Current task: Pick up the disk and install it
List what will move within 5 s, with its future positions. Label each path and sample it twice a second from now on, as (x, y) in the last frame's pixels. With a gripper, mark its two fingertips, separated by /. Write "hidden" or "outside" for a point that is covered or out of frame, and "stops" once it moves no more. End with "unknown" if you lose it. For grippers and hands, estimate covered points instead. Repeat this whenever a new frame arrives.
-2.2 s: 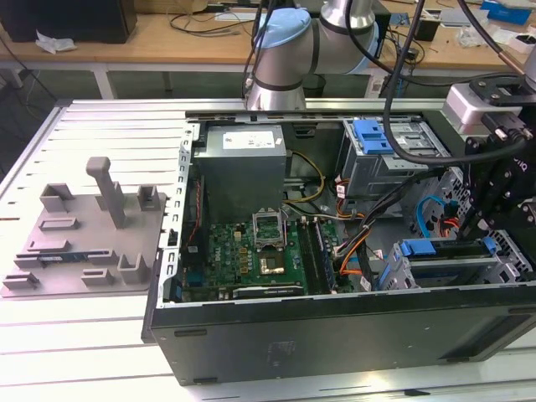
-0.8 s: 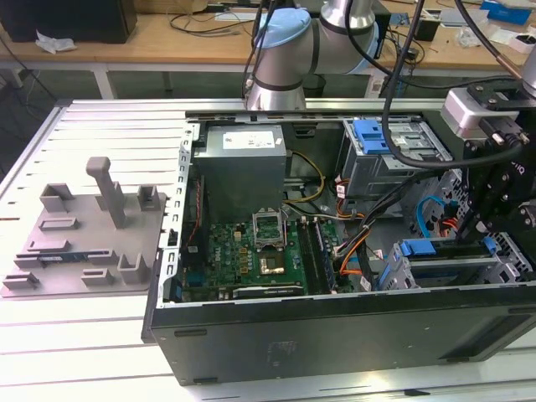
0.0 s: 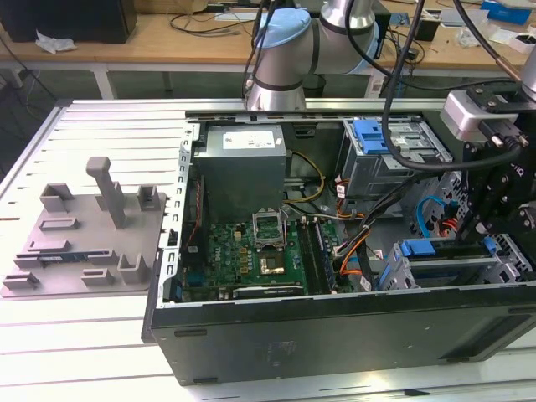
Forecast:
gripper: (467, 231)/(469, 235) (466, 232)/(469, 236) (465, 233)/(468, 237) (465, 234)/(467, 238) (463, 228)/(471, 241) (468, 218)/(479, 235) (474, 210)/(485, 228) (474, 210)/(485, 228) (474, 210)/(485, 228) (474, 210)/(485, 227) (468, 201)/(479, 217)

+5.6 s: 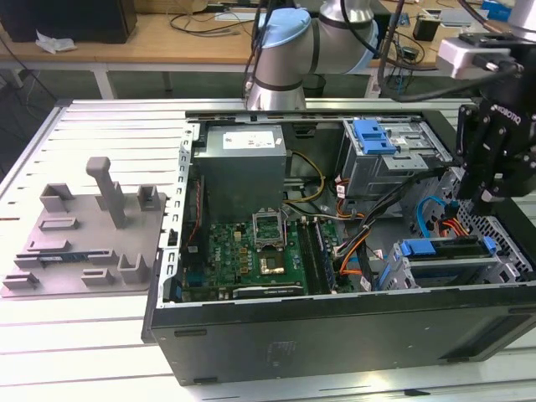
gripper: (463, 196)/(475, 209) (458, 190)/(470, 202) (454, 191)/(466, 203) (453, 192)/(466, 204) (453, 194)/(466, 206) (451, 195)/(464, 207) (449, 196)/(461, 207) (448, 197)/(461, 209) (448, 199)/(460, 210) (447, 200)/(459, 212) (449, 205)/(453, 209)

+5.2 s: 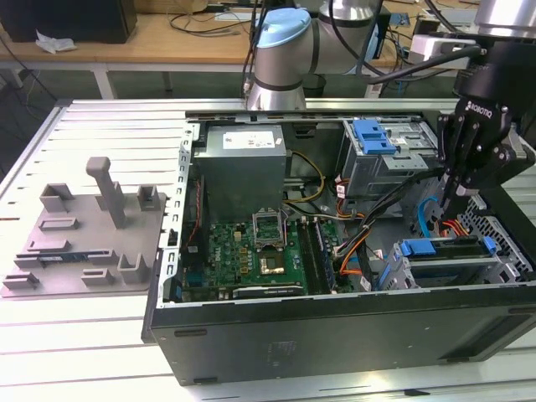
gripper: (450, 206)/(452, 209) (449, 207)/(451, 210) (448, 208)/(451, 211) (448, 209)/(451, 211) (448, 210)/(451, 213) (450, 213)/(452, 216) (452, 214)/(454, 218) (452, 216)/(455, 219) (453, 218)/(456, 221) (454, 220)/(456, 224) (454, 222)/(456, 226)

